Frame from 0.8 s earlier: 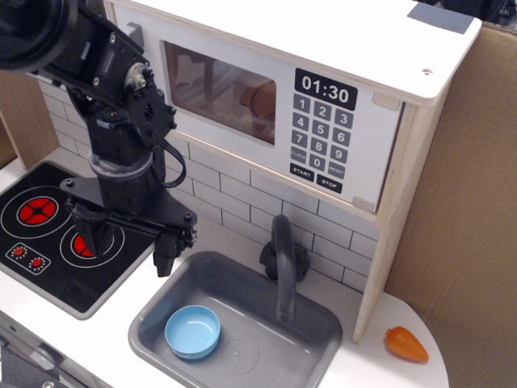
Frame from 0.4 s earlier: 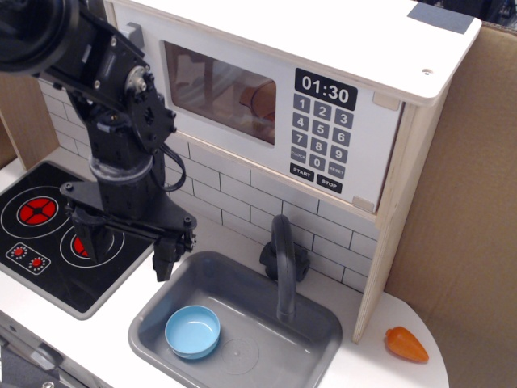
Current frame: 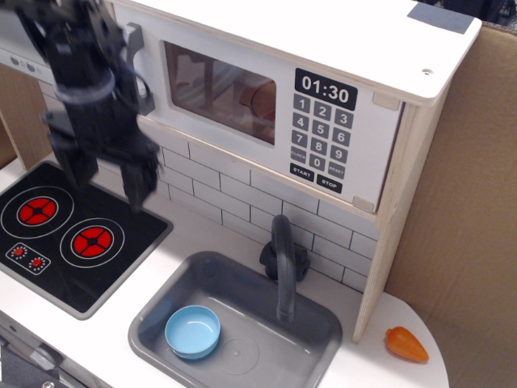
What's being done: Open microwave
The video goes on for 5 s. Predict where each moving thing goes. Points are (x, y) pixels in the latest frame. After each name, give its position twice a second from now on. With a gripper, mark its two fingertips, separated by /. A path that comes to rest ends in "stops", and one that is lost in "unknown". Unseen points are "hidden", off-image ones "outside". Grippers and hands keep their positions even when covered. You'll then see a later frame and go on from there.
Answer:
white microwave door: (255, 108) (255, 108) (255, 108) (255, 108) (255, 108) (252, 111) (248, 114) (237, 126) (222, 144) (217, 151) (214, 158)
black robot gripper: (79, 188)/(137, 211) (83, 134)/(137, 151) (83, 104)/(135, 119) (89, 91)/(138, 105) (102, 87)/(144, 99) (97, 95)/(130, 104) (93, 103)/(116, 109) (73, 104)/(101, 107) (43, 101)/(87, 100) (51, 74)/(108, 64) (78, 82)/(143, 72)

